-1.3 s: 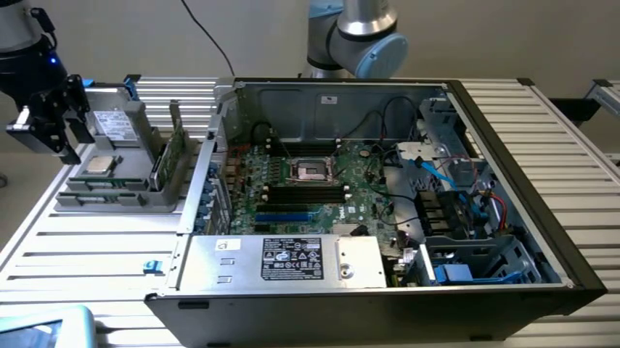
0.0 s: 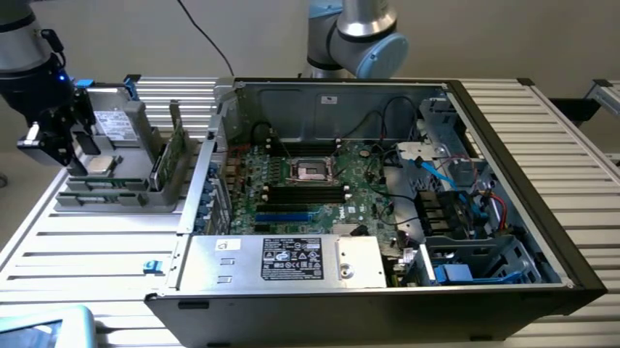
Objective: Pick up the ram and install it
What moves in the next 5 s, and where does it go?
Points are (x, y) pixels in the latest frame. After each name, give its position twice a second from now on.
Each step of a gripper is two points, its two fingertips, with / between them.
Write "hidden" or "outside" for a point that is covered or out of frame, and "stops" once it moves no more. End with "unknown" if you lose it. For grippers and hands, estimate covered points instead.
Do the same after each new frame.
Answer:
black robot gripper: (80, 174)/(95, 154) (83, 178)/(97, 157) (85, 182)/(99, 161) (88, 185)/(101, 164) (91, 189)/(103, 168) (95, 194)/(107, 173) (99, 198)/(110, 177) (102, 201)/(114, 181) (103, 204)/(115, 184) stops

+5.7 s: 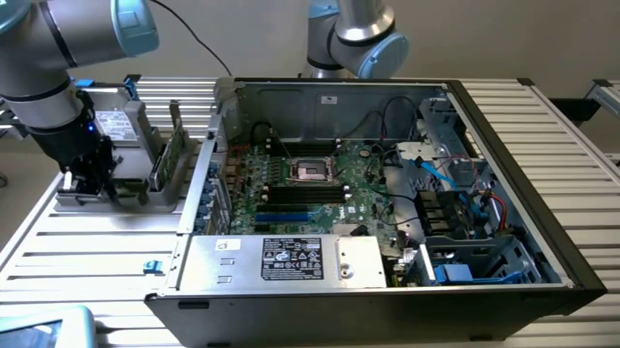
green RAM stick: (101, 198) (100, 198) (96, 195) (90, 188) (84, 180) (77, 171) (71, 160) (64, 150) (61, 139) (65, 126) (68, 113)
black robot gripper: (112, 197)/(114, 194) (112, 197)/(114, 194) (109, 194)/(111, 191) (104, 186)/(106, 183) (98, 178)/(100, 175) (92, 169)/(94, 166) (86, 159)/(88, 156) (79, 148)/(81, 145) (77, 137)/(79, 134) (81, 124)/(83, 121) (86, 111)/(87, 109)

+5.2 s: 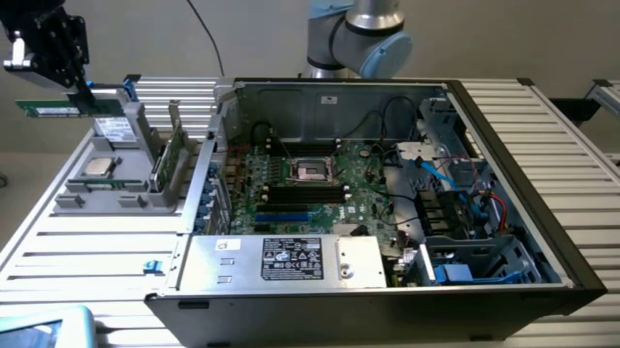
green RAM stick: (70, 108) (83, 100) (98, 96) (114, 94) (131, 94) (149, 93) (166, 93) (184, 93) (201, 93) (218, 92) (235, 92)
black robot gripper: (87, 106)/(89, 103) (100, 99)/(102, 96) (115, 95)/(117, 92) (131, 93)/(133, 90) (148, 93)/(150, 90) (165, 93)/(166, 90) (182, 92)/(183, 89) (199, 92)/(200, 89) (217, 92)/(217, 89) (233, 91)/(234, 88) (250, 91)/(251, 88)

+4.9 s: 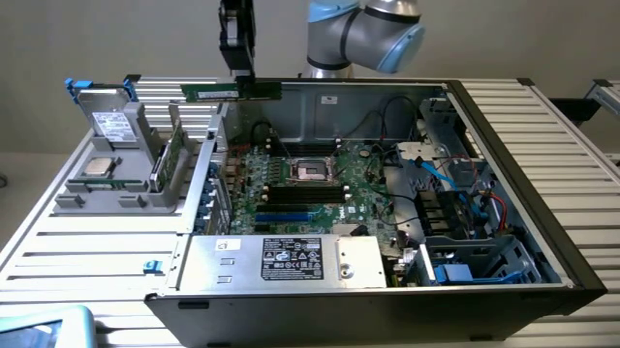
green RAM stick: (232, 92) (249, 92) (266, 93) (282, 93) (296, 95) (306, 96) stops
black robot gripper: (246, 91)/(247, 88) (264, 91)/(264, 88) (281, 92)/(281, 89) (298, 93)/(298, 90) (312, 94)/(312, 91) (321, 95)/(321, 92) stops

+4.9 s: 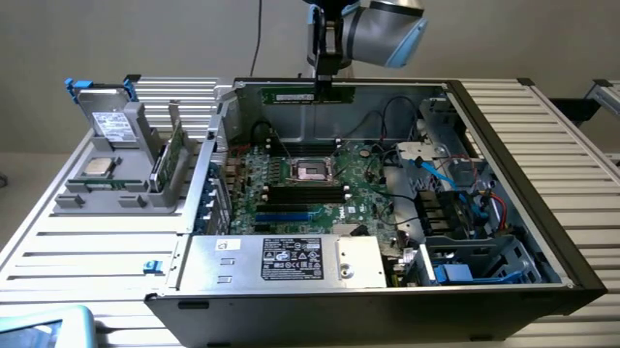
green RAM stick: (308, 96) (308, 96) (308, 97) (308, 100) (308, 103) (309, 108) (309, 113) (309, 114) (309, 115) (309, 117) (309, 120)
black robot gripper: (323, 95)/(323, 92) (323, 95)/(323, 92) (323, 96)/(323, 93) (323, 99)/(323, 96) (323, 102)/(323, 100) (324, 107)/(324, 104) (324, 112)/(324, 109) (324, 113)/(324, 110) (324, 114)/(324, 111) (324, 116)/(324, 114) (323, 119)/(323, 116)

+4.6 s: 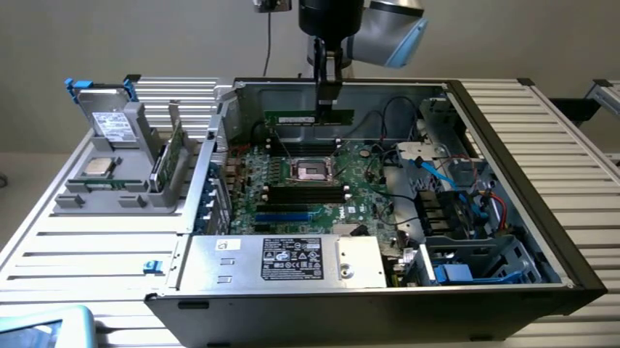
green RAM stick: (309, 118) (309, 120) (309, 124) (309, 130) (309, 136) (309, 141) (309, 145) (309, 150) (309, 155) (310, 159) (310, 164)
black robot gripper: (324, 117)/(324, 114) (323, 119)/(323, 116) (323, 123)/(323, 120) (323, 129)/(323, 126) (324, 135)/(324, 132) (324, 140)/(324, 137) (324, 144)/(324, 141) (323, 149)/(323, 146) (323, 154)/(323, 151) (323, 159)/(323, 156) (323, 163)/(323, 160)

